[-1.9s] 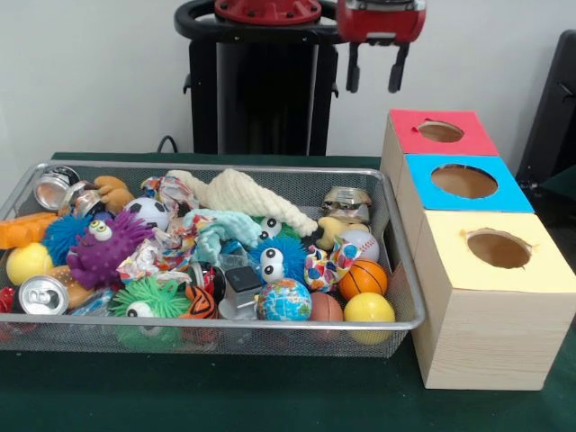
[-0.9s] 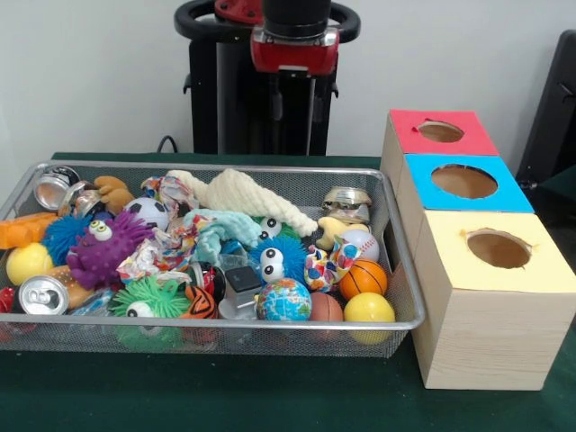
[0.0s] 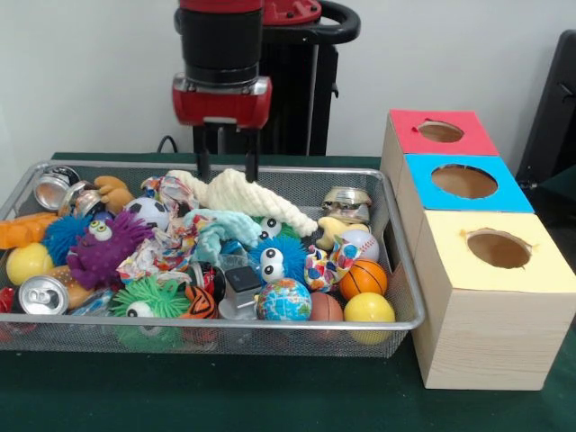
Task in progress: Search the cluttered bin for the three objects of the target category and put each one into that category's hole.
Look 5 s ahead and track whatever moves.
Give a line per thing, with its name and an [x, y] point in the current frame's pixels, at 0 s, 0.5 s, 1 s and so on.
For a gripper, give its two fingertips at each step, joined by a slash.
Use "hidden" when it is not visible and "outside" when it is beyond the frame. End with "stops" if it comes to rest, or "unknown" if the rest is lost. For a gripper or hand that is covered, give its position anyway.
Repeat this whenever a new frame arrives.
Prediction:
crushed black and silver can: [41, 298] [41, 298] [41, 298] [41, 298] [41, 298] [41, 298] [41, 298] [41, 298] [44, 298] [50, 300] [54, 302]
gripper: [241, 181]/[206, 180] [202, 220]/[166, 220] [179, 249]/[143, 250] [161, 265]/[125, 267] [136, 291]/[99, 292] [127, 303]/[90, 304] [111, 307]/[73, 308] [107, 303]/[69, 304] [111, 298]/[74, 298] [115, 302]/[78, 303] [119, 307]/[83, 308]

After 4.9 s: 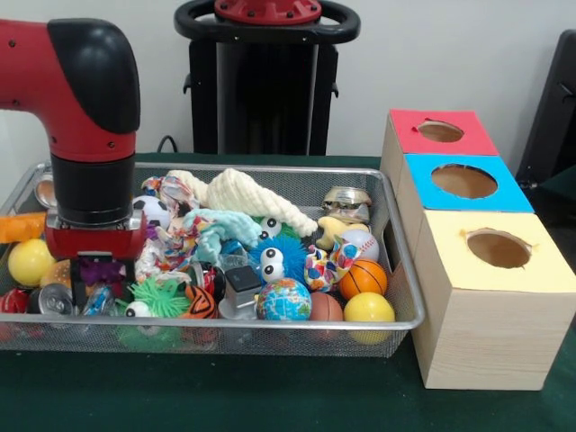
crushed clear plastic bottle: [99, 307] [98, 306] [101, 300] [119, 279] [173, 235] [236, 183] [272, 151] [322, 140] [402, 124] [468, 104] [477, 107]
crumpled polka-dot paper: [166, 251] [165, 251] [166, 250] [178, 244] [202, 238] [193, 240] [166, 244] stops
crushed black and silver can: [53, 302] [56, 302] [61, 308] [66, 316] stops
gripper: [117, 308]/[81, 309] [119, 304]/[84, 305] [111, 301]/[100, 302] [129, 279]/[119, 280] [172, 233]/[161, 234] [240, 176]/[229, 176] [270, 144]/[259, 144] [309, 137]/[298, 138] [394, 118]/[384, 119] [459, 99]/[449, 100] [473, 101]/[464, 101]

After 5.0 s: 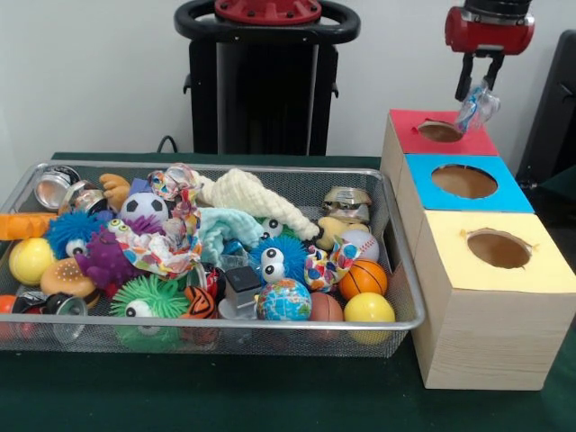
crushed clear plastic bottle: [477, 107] [473, 119] [490, 125] [482, 131] [475, 139] [468, 152] [466, 168] [470, 178] [467, 178] stops
gripper: [472, 102]/[463, 101] [469, 114]/[461, 113] [486, 122]/[476, 121] [485, 126]/[476, 125] [472, 134]/[463, 132] [462, 150]/[453, 149] [463, 166]/[453, 165] [471, 177]/[441, 171] [471, 178]/[445, 173] [467, 176]/[458, 174] [465, 174]/[456, 172]

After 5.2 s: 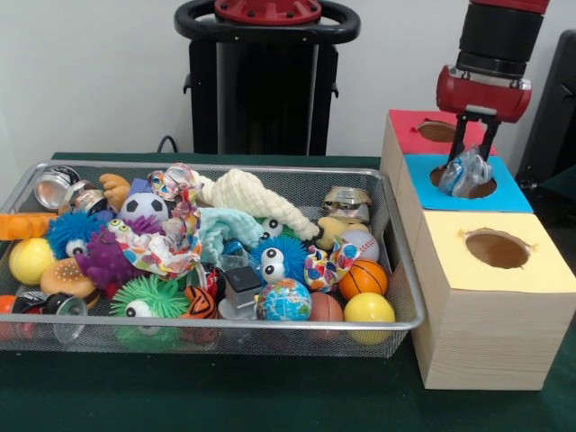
crushed clear plastic bottle: [464, 173] [460, 161] [470, 175] [479, 192] [461, 187] stops
gripper: [465, 170]/[456, 168] [462, 157]/[453, 156] [472, 158]/[438, 152] [488, 133]/[453, 129] [511, 119]/[476, 117] [523, 127]/[487, 125] [562, 161]/[521, 160] [524, 169]/[524, 169] [474, 188]/[474, 188] [421, 212]/[421, 212] [391, 222]/[391, 222]

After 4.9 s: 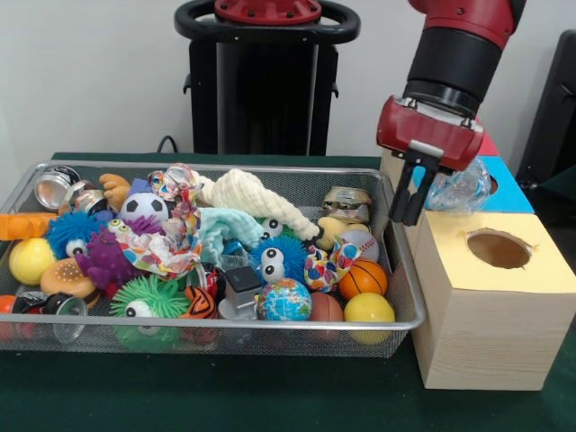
gripper: [392, 222]/[392, 222] [381, 234]/[381, 234] [406, 240]/[406, 240] [448, 237]/[448, 237] [456, 227]/[456, 227] [450, 209]/[450, 209] [450, 209]/[450, 209] [442, 202]/[442, 202] [392, 176]/[392, 176] [361, 152]/[361, 152] [339, 106]/[339, 106]

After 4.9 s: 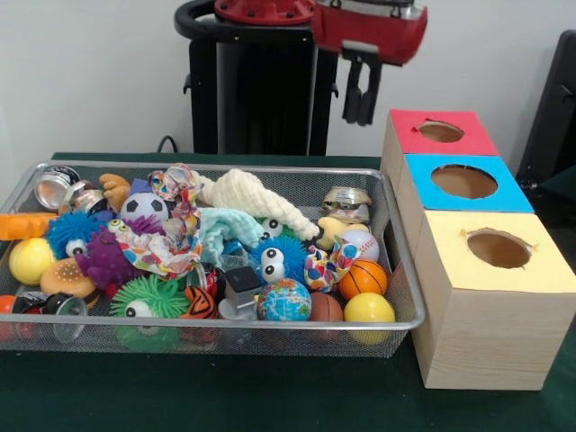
gripper: [346, 114]/[346, 114] [290, 88]/[290, 88] [269, 92]/[269, 92] [285, 97]/[285, 97] [275, 103]/[275, 103] [276, 109]/[276, 109] [282, 130]/[243, 123] [246, 162]/[209, 155] [218, 204]/[183, 197] [191, 221]/[157, 215] [182, 237]/[147, 231]

